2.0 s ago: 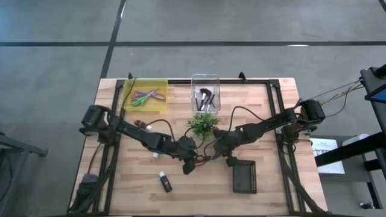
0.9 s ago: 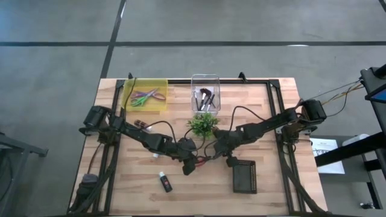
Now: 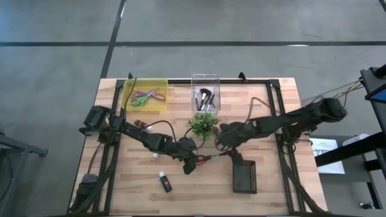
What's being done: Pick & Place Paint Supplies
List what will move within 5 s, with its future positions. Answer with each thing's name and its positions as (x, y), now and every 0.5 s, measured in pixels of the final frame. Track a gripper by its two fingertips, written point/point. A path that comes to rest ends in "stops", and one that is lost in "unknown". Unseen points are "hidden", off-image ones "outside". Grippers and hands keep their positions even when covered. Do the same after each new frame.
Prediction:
red-handled scissors: (205, 159) (205, 159) (206, 158) (177, 138) (156, 105) (147, 94) (144, 96) (142, 96) (139, 96) stops
robot's left gripper: (197, 159)/(198, 160) (198, 159)/(198, 160) (198, 158)/(198, 159) (178, 139)/(178, 140) (151, 99)/(152, 100) (141, 97)/(142, 98) (140, 100)/(141, 101) (138, 97)/(139, 98) (135, 91)/(141, 97) (148, 92)/(153, 99) (150, 123)/(150, 129)
robot's right gripper: (218, 156)/(215, 146) (235, 126)/(237, 116) (237, 124)/(239, 115) (238, 124)/(239, 114) (238, 122)/(240, 113) (238, 120)/(240, 110) stops

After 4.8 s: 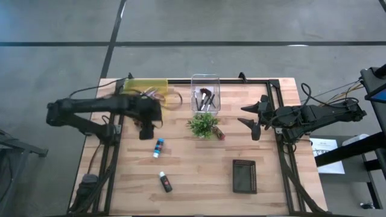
brown paint bottle with white cap: (143, 125) hidden hidden hidden hidden hidden (184, 108) (194, 104) (196, 105) stops
robot's left gripper: (155, 118)/(155, 125) (143, 124)/(142, 129) (142, 122)/(139, 130) (142, 120)/(140, 129) (142, 123)/(141, 127) (159, 117)/(159, 122) (185, 104)/(186, 109) (195, 103)/(196, 109) (197, 106)/(198, 111) stops
robot's right gripper: (238, 118)/(241, 109) (238, 120)/(240, 110) (238, 120)/(240, 111) (238, 120)/(240, 111) (238, 120)/(240, 111) (237, 119)/(238, 109) (226, 117)/(227, 107) (205, 111)/(206, 100) (201, 108)/(201, 97) stops

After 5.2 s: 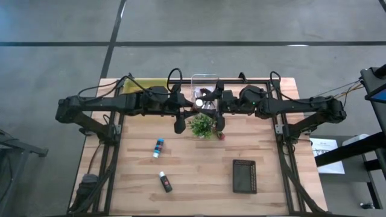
brown paint bottle with white cap: (197, 107) (197, 107) (198, 105) (205, 107) (233, 125) (242, 148) (249, 167) (247, 168) stops
robot's left gripper: (198, 106)/(199, 112) (198, 107)/(199, 113) (199, 104)/(200, 110) (195, 99)/(197, 113) (185, 87)/(189, 101) (179, 78)/(186, 91) (175, 75)/(184, 86) (178, 77)/(187, 88) (181, 80)/(190, 90) stops
robot's right gripper: (197, 108)/(198, 98) (197, 107)/(197, 102) (199, 106)/(199, 101) (206, 105)/(206, 100) (232, 121)/(232, 117) (249, 148)/(249, 144) (250, 168)/(249, 163) (246, 169)/(246, 164) (244, 167)/(244, 163) (243, 167)/(244, 163) (244, 171)/(244, 167)

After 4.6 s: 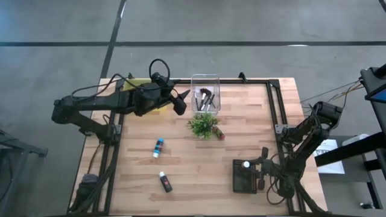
robot's left gripper: (181, 80)/(190, 90) (180, 81)/(190, 91) (181, 81)/(190, 91) (180, 82)/(190, 92) (180, 82)/(190, 92) (180, 82)/(190, 92) (181, 82)/(190, 93) (181, 82)/(189, 93) (159, 122)/(163, 134) (157, 133)/(147, 141) (161, 137)/(152, 143)
robot's right gripper: (243, 167)/(244, 163) (245, 170)/(245, 166) (247, 166)/(248, 162) (247, 167)/(248, 163) (247, 170)/(248, 159) (248, 172)/(249, 160) (247, 140)/(250, 129) (231, 126)/(233, 118) (232, 115)/(234, 107) (235, 110)/(236, 103) (238, 104)/(239, 97)

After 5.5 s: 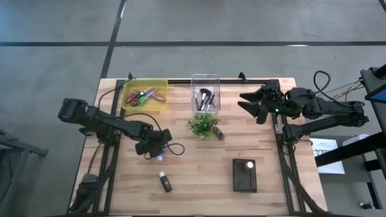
blue paint bottle with white cap: (160, 150) (162, 153) (180, 145) (206, 107) (207, 105) (207, 105) (207, 105) (206, 105) (216, 119) (228, 137) (239, 154)
robot's left gripper: (165, 144)/(155, 149) (163, 147)/(159, 150) (181, 140)/(178, 146) (207, 106)/(207, 114) (208, 103)/(209, 111) (208, 104)/(208, 112) (208, 104)/(208, 112) (207, 104)/(207, 112) (199, 97)/(201, 111) (189, 82)/(192, 95) (185, 78)/(190, 91)
robot's right gripper: (239, 102)/(240, 95) (239, 102)/(240, 96) (241, 104)/(240, 92) (222, 106)/(224, 90) (214, 109)/(213, 92) (210, 109)/(209, 93) (210, 105)/(209, 98) (211, 105)/(211, 99) (220, 103)/(219, 97) (238, 127)/(236, 122) (242, 152)/(239, 148)

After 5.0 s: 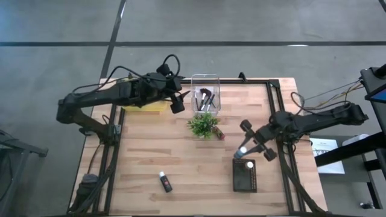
blue paint bottle with white cap: (239, 154) (239, 158) (237, 159) (236, 160) (237, 161) stops
robot's right gripper: (242, 152)/(239, 148) (242, 157)/(239, 154) (238, 159)/(234, 156) (239, 159)/(236, 155) (240, 161)/(237, 156) (240, 161)/(238, 157) (240, 161)/(238, 157) (238, 162)/(236, 158) stops

